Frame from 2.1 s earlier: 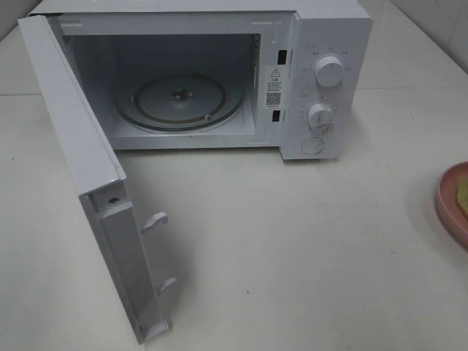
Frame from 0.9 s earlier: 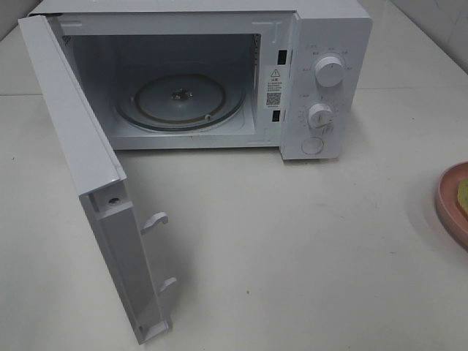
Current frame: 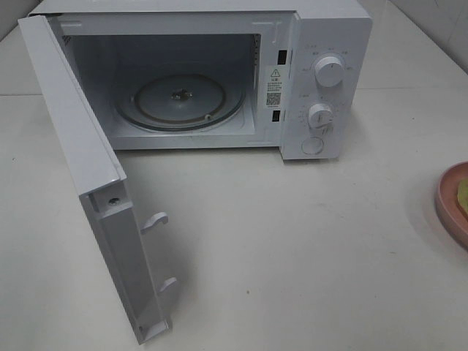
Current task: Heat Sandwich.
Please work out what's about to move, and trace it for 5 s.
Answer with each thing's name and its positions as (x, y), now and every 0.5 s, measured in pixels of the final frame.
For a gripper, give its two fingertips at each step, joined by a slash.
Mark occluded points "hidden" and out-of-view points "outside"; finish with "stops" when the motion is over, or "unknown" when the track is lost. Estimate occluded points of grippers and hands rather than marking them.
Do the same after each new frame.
white microwave door: (85, 163) (85, 163) (85, 163) (85, 163) (85, 163) (85, 163) (85, 163) (110, 156) (147, 134) (166, 114) (169, 107)
black robot gripper: outside outside outside outside outside outside (10, 111)/(20, 151) (72, 121)/(75, 164) (105, 98)/(108, 142) (161, 95)/(169, 132) (207, 81)/(221, 113)

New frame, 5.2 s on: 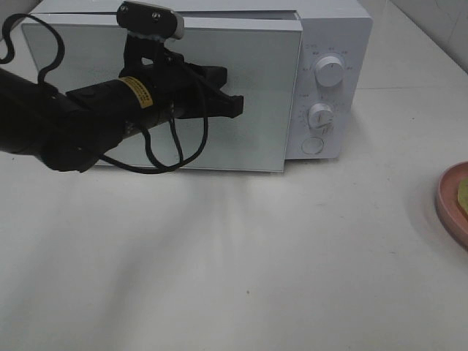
black robot gripper: (226, 75)/(242, 105) (242, 75)/(259, 104) (259, 75)/(277, 103) (242, 78)/(261, 104) (210, 94)/(229, 116) (179, 118)/(199, 136) (77, 151)/(94, 184) outside outside outside outside

